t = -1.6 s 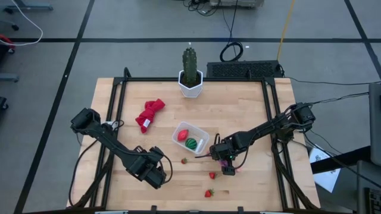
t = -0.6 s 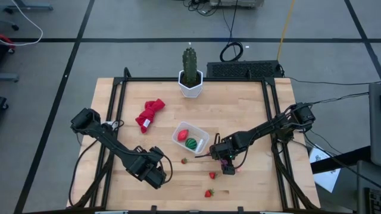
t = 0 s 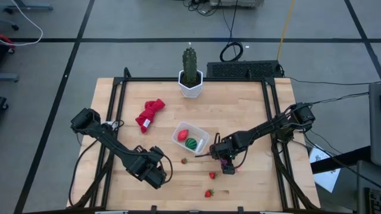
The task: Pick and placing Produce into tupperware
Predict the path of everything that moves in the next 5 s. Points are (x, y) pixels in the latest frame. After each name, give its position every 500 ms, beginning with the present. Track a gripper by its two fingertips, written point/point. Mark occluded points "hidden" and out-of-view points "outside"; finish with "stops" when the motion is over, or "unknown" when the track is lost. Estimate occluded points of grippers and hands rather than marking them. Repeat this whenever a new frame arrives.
purple toy onion: (225, 162) hidden hidden hidden hidden (216, 156) (200, 138) (197, 133) (198, 136) (198, 140) (197, 140)
robot's left gripper: (150, 158)/(158, 168) (150, 158)/(158, 168) (150, 158)/(158, 168) (150, 158)/(158, 168) (150, 158)/(158, 168) (146, 155)/(155, 165) stops
robot's right gripper: (224, 168)/(224, 158) (224, 167)/(224, 158) (224, 167)/(224, 157) (224, 166)/(224, 157) (222, 163)/(223, 154) (212, 163)/(211, 153) (195, 142)/(194, 132) (190, 139)/(191, 130) (195, 142)/(196, 133) (194, 146)/(195, 137) (193, 146)/(194, 137)

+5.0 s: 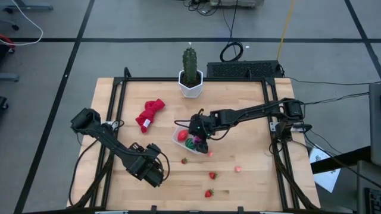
robot's right gripper: (193, 146)/(194, 137) (194, 146)/(194, 137) (194, 146)/(194, 137) (194, 147)/(194, 137) (192, 146)/(192, 135) (213, 158)/(211, 147) (216, 160)/(216, 150) (211, 160)/(212, 151) (216, 161)/(217, 152) (220, 155)/(219, 144) (217, 155)/(218, 144)

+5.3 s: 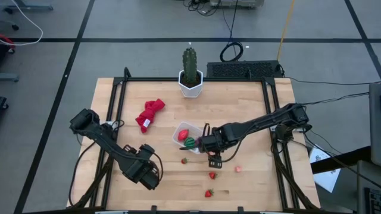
robot's right gripper: (211, 158)/(212, 147) (210, 160)/(212, 150) (209, 158)/(211, 149) (208, 157)/(211, 148) (207, 157)/(210, 147) (209, 157)/(213, 148) (208, 156)/(212, 148) (209, 155)/(211, 149) (208, 154)/(210, 151) (214, 153)/(215, 149) (200, 144)/(201, 140)

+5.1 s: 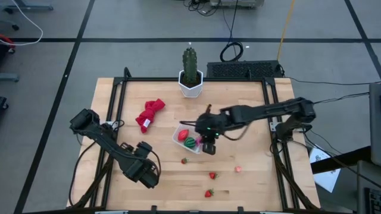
robot's left gripper: (132, 151)/(143, 159) (132, 151)/(142, 159) (132, 151)/(142, 159) (132, 151)/(142, 159) (132, 151)/(142, 159) (135, 150)/(145, 158) (162, 166)/(170, 176) (176, 165)/(186, 173) (180, 160)/(189, 169) (180, 162)/(187, 171) (181, 156)/(188, 167)
robot's right gripper: (200, 142)/(200, 138) (197, 145)/(198, 141) (197, 146)/(197, 142) (198, 146)/(198, 142) (196, 147)/(196, 141) (192, 146)/(191, 140) (213, 146)/(210, 138) (226, 142)/(223, 135) (230, 142)/(226, 134) (227, 139)/(223, 131) (223, 138)/(220, 130)

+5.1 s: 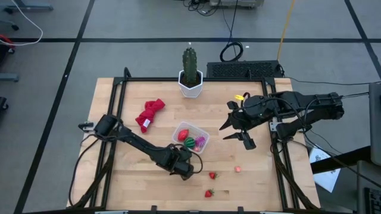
robot's left gripper: (181, 156)/(188, 166) (182, 157)/(188, 167) (183, 158)/(187, 165) (184, 161)/(186, 165) (183, 161)/(185, 165) (175, 162)/(178, 166) (170, 138)/(173, 142) (180, 118)/(183, 122) (190, 129)/(191, 133) (193, 136)/(194, 141) (193, 134)/(195, 138)
robot's right gripper: (223, 138)/(220, 130) (221, 138)/(218, 130) (218, 138)/(215, 130) (218, 138)/(215, 130) (218, 138)/(215, 130) (219, 138)/(216, 130) (218, 137)/(215, 129) (218, 121)/(217, 113) (229, 99)/(230, 91) (235, 93)/(237, 84) (236, 94)/(238, 86)

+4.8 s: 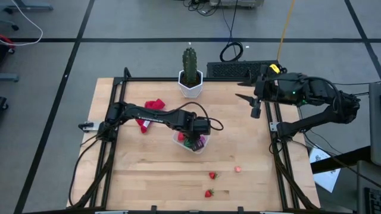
robot's left gripper: (194, 133)/(196, 137) (193, 134)/(195, 139) (193, 135)/(195, 139) (192, 132)/(196, 138) (191, 127)/(195, 135) (160, 117)/(167, 123) (155, 123)/(161, 129) (154, 128)/(160, 136) (155, 134)/(160, 141) stops
robot's right gripper: (236, 93)/(238, 85) (236, 94)/(238, 85) (236, 94)/(238, 86) (236, 94)/(238, 86) (236, 95)/(238, 87) (229, 147)/(226, 139) (230, 163)/(228, 156) (237, 173)/(235, 166) (239, 172)/(237, 165) (242, 175)/(241, 168) (241, 175)/(239, 169)

